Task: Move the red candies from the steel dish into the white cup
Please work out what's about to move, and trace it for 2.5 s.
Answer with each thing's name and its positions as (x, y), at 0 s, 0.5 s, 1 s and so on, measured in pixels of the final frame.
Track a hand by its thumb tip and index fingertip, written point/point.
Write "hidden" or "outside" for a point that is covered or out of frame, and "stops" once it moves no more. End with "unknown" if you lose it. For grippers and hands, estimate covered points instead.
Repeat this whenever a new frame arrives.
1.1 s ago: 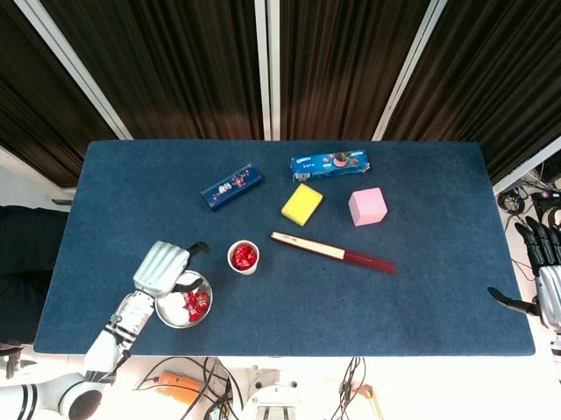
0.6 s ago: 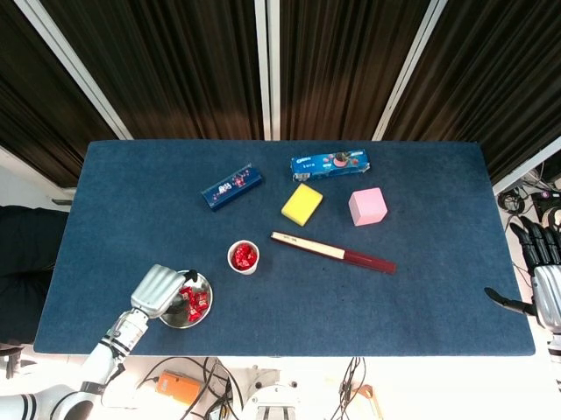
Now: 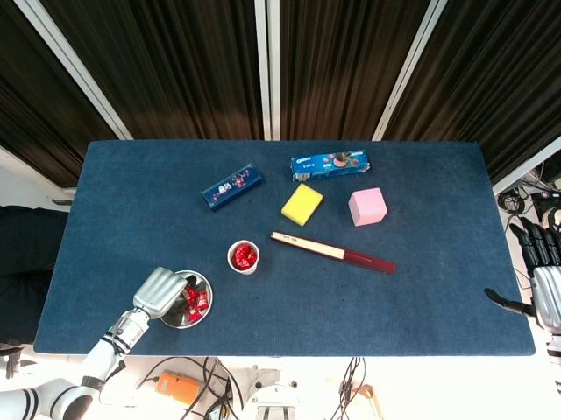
red wrapped candy: (189, 295) (188, 294) (209, 257) (235, 249) stops
left robot hand: (186, 305)/(193, 286) (187, 299)/(188, 288) (209, 263)/(212, 251) (237, 254)/(239, 244) (231, 253)/(235, 240) (186, 251)/(188, 224)
right robot hand: (485, 290)/(509, 225) (483, 289)/(508, 224) (485, 289)/(510, 224) (489, 290)/(516, 225) (491, 290)/(518, 225) (496, 292)/(523, 227)

